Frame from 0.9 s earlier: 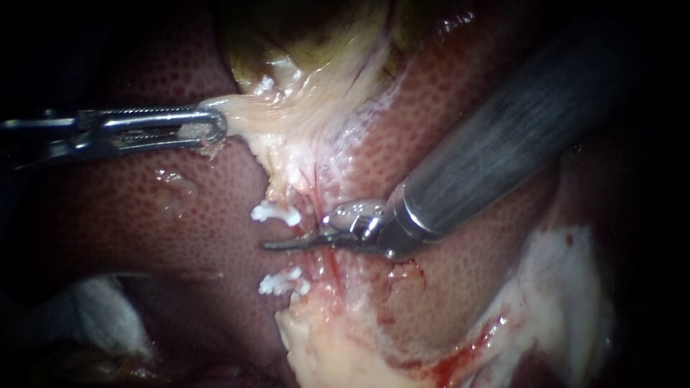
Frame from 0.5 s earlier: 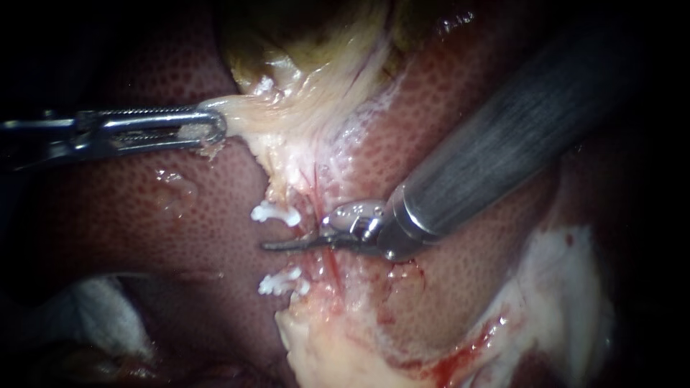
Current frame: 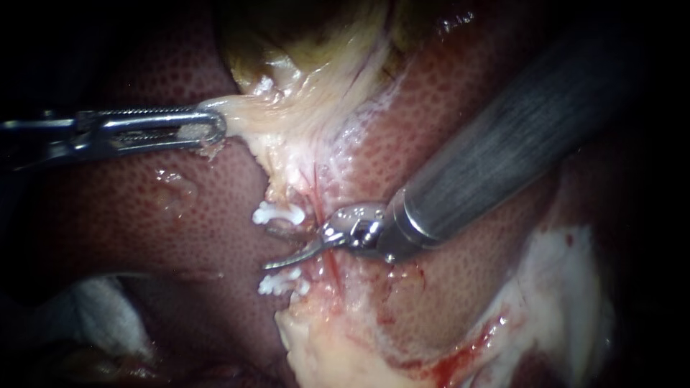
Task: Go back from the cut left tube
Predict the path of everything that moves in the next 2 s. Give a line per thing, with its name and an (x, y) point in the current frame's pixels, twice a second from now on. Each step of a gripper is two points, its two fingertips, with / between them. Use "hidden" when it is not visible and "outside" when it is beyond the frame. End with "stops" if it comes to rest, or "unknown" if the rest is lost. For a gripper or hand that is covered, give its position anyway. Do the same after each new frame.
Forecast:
white surgical clip: (278, 214) (276, 213) (278, 213) (289, 214) (303, 216)
left gripper: (224, 121)/(222, 133) (223, 121)/(221, 133) (226, 121)/(224, 133) (249, 132)/(247, 144) (282, 148)/(280, 160)
right gripper: (268, 227)/(263, 268) (285, 260)/(289, 301) (363, 221)/(366, 266) (412, 200)/(416, 249) (415, 202)/(420, 253)

